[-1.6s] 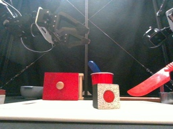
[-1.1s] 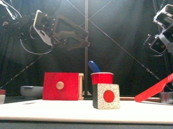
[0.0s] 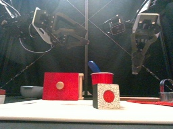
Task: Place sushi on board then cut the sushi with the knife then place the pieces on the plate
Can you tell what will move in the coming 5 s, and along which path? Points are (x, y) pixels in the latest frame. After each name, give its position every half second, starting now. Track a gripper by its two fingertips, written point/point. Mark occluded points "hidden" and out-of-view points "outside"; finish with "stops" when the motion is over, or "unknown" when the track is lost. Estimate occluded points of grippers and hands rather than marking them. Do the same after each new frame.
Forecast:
sushi piece with green centre: hidden hidden hidden (126, 80) (125, 83) (124, 92) (124, 95) stops
robot's left gripper: (80, 39)/(76, 31) (64, 48)/(61, 41) (60, 51)/(57, 44) (59, 52)/(56, 46) (59, 53)/(56, 46) (58, 53)/(55, 47) (57, 55)/(53, 49) (61, 54)/(58, 47) (60, 56)/(58, 50) stops
robot's right gripper: (133, 61)/(132, 68) (111, 72)/(109, 77) (109, 83)/(109, 86) (126, 71)/(125, 75) (124, 82)/(131, 86) (120, 87)/(129, 90) (124, 80)/(133, 83) (125, 68)/(124, 73) (106, 71)/(106, 76) (110, 76)/(108, 81) (111, 82)/(110, 85)

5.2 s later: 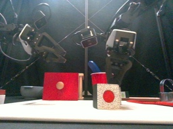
sushi piece with red centre: (113, 96) (120, 96) (127, 95) (132, 95) stops
sushi piece with dark green wrap: hidden hidden hidden hidden hidden hidden hidden (120, 99) (134, 100) (132, 77) (138, 89)
robot's left gripper: (60, 57)/(58, 51) (59, 59)/(57, 54) (59, 61)/(57, 56) (58, 63)/(55, 58) (59, 62)/(56, 57) (59, 62)/(56, 57) (58, 64)/(55, 58) (57, 64)/(55, 59) (57, 64)/(54, 60) (56, 65)/(54, 60) (56, 66)/(53, 62)
robot's right gripper: (114, 83)/(113, 84) (137, 78)/(140, 80) (131, 88)/(137, 90) (131, 85)/(139, 88) (134, 58)/(133, 69) (100, 69)/(103, 78) (104, 71)/(106, 81) (115, 81)/(115, 89) (126, 87)/(125, 92) (127, 69)/(128, 74) (135, 86)/(141, 88)

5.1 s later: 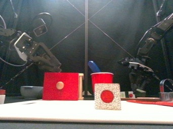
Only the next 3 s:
sushi piece with dark green wrap: (140, 93) (136, 96) stops
sushi piece with red centre: (108, 96) (108, 96) (108, 96) (108, 96) (116, 88) (142, 87) (151, 92)
robot's right gripper: (133, 87)/(140, 89) (127, 75)/(131, 79) (125, 66)/(119, 76) (112, 71)/(109, 81) (119, 70)/(116, 75) (148, 73)/(150, 76) (145, 86)/(150, 88)

